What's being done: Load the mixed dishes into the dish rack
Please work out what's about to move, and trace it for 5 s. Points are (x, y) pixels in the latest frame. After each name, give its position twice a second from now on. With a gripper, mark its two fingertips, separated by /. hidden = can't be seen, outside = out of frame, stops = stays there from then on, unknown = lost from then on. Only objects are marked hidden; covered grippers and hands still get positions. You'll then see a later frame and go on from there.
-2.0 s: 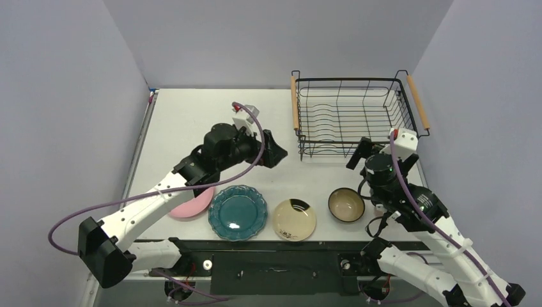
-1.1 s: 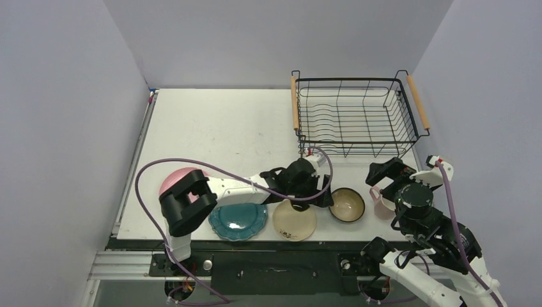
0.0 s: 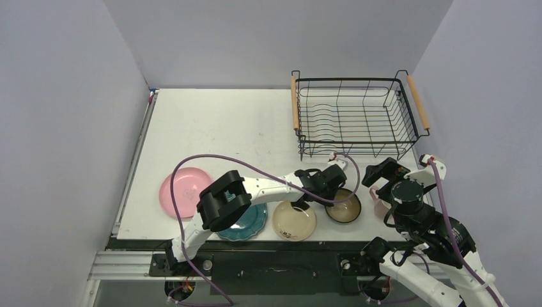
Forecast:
teal bowl with tan interior: (343, 206) (322, 196) (286, 169) (272, 161) (272, 161) (271, 161) (271, 160) (270, 160) (271, 160) (276, 161) (285, 156)
robot's left gripper: (330, 201)/(331, 201) (307, 189)/(309, 189) (278, 163)/(280, 163) (275, 158)/(276, 158) (275, 159)/(276, 159) (273, 160)/(273, 160) (272, 159)/(272, 159) (271, 158)/(271, 158) (269, 158)/(272, 158) (268, 157)/(278, 158) (265, 152)/(280, 153)
robot's right gripper: (369, 167)/(393, 181) (368, 167)/(392, 181) (344, 167)/(368, 178) (293, 162)/(306, 166) (273, 170)/(286, 172) (271, 165)/(285, 169) (271, 162)/(284, 168) (273, 161)/(283, 166) (275, 159)/(282, 166) (284, 161)/(290, 169) (289, 157)/(293, 166)

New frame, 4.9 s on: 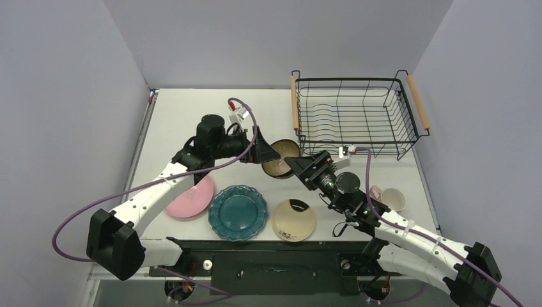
teal bowl with tan interior: (281, 159) (311, 134) (346, 108) (369, 105) (378, 120) (388, 130) (384, 134) hidden hidden hidden hidden
robot's left gripper: (267, 154)/(280, 156) (251, 140)/(270, 144) (248, 144)/(269, 152) (260, 158)/(279, 169) (265, 164)/(284, 177) stops
robot's right gripper: (288, 158)/(292, 167) (310, 142)/(313, 152) (356, 94)/(360, 108) (372, 100)/(381, 114) (373, 113)/(386, 123) (381, 123)/(397, 131) (378, 128)/(394, 132) (380, 133)/(396, 133) (379, 135)/(395, 133) (373, 134)/(389, 132) (372, 135)/(391, 132)

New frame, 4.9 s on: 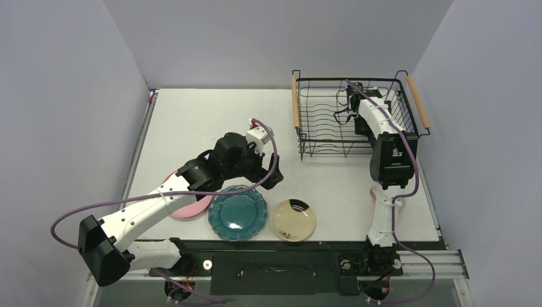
robot's left gripper: (264, 165)/(283, 177) (264, 165)/(283, 177) (263, 164)/(282, 177) (264, 165)/(283, 178) (265, 166)/(284, 179) (265, 167)/(284, 179) (264, 168)/(282, 177) (291, 193)/(309, 202) (307, 181)/(324, 194) (284, 164)/(302, 184) (282, 165)/(300, 185)
robot's right gripper: (372, 135)/(391, 132) (368, 131)/(388, 128) (362, 127)/(382, 124) (347, 131)/(356, 131) (357, 135)/(367, 137) (351, 119)/(367, 121) (367, 164)/(385, 171) (376, 172)/(390, 182) (383, 174)/(398, 192) (383, 182)/(394, 201) (384, 188)/(390, 199)

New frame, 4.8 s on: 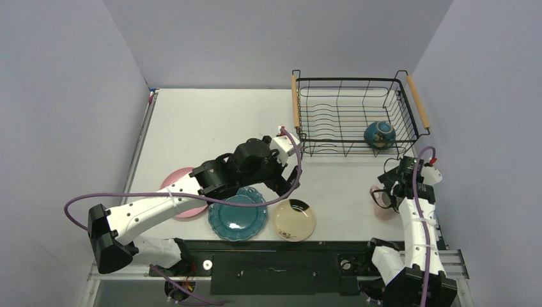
pink mug: (389, 203) (379, 200) (360, 193) (344, 182) (332, 176) (324, 174) (323, 173) (316, 168) (307, 163) (298, 157) (298, 159)
robot's left gripper: (281, 164)/(300, 184) (282, 165)/(300, 185) (285, 170)/(302, 189) (289, 175)/(306, 188) (304, 187)/(309, 174) (322, 197)/(321, 183) (317, 188)/(317, 181) (317, 189)/(317, 186) (313, 187)/(313, 186) (296, 170)/(297, 169) (288, 173)/(290, 173)
robot's right gripper: (385, 184)/(393, 198) (383, 191)/(384, 193) (354, 183)/(355, 184) (339, 177)/(340, 177) (329, 173)/(329, 174) (322, 171)/(323, 171) (322, 173)/(323, 173) (315, 176)/(315, 176) (313, 177)/(313, 177) (311, 175)/(322, 175) (322, 175)/(335, 177)

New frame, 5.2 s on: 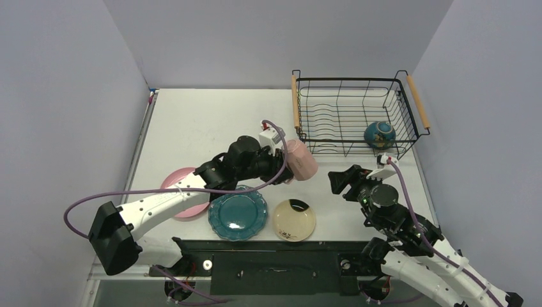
pink mug: (300, 161) (311, 153) (319, 165) (313, 152) (317, 152) (318, 150) (321, 156) (327, 165) (330, 172) (333, 178) (336, 184)
robot's left gripper: (291, 173)/(293, 174) (301, 164)/(303, 165) (307, 179)/(308, 180) (308, 167)/(309, 167) (313, 168)/(314, 168) (315, 167)/(315, 167) (317, 173)/(317, 173) (324, 184)/(325, 184) (308, 188)/(315, 184) (284, 187)/(299, 193) (287, 199)/(306, 214)
robot's right gripper: (331, 173)/(344, 176) (352, 171)/(367, 176) (351, 171)/(366, 176) (339, 175)/(353, 179) (324, 176)/(333, 179) (318, 171)/(322, 174) (331, 160)/(335, 164) (328, 163)/(328, 163) (341, 169)/(341, 170) (347, 178)/(348, 179) (328, 184)/(329, 184)

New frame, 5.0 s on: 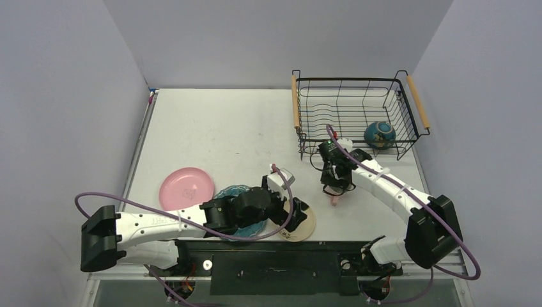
pink mug: (336, 185) (337, 182) (337, 181) (337, 181) (337, 181) (337, 178) hidden (304, 151) (289, 143) (311, 148) (328, 153)
robot's left gripper: (288, 199)/(307, 215) (288, 194)/(309, 210) (308, 193)/(331, 203) (328, 200)/(345, 206) (336, 193)/(350, 198) (331, 188)/(337, 190) (321, 197)/(323, 198) (300, 167)/(301, 168) (283, 156)/(284, 156) (308, 165)/(308, 164) (323, 166)/(323, 165)
robot's right gripper: (328, 184)/(328, 184) (317, 178)/(331, 181) (375, 157)/(391, 168) (423, 187)/(433, 201) (434, 197)/(441, 210) (428, 195)/(436, 207) (419, 191)/(429, 204) (366, 175)/(382, 184) (337, 183)/(354, 196) (339, 164)/(344, 168) (346, 161)/(350, 164)

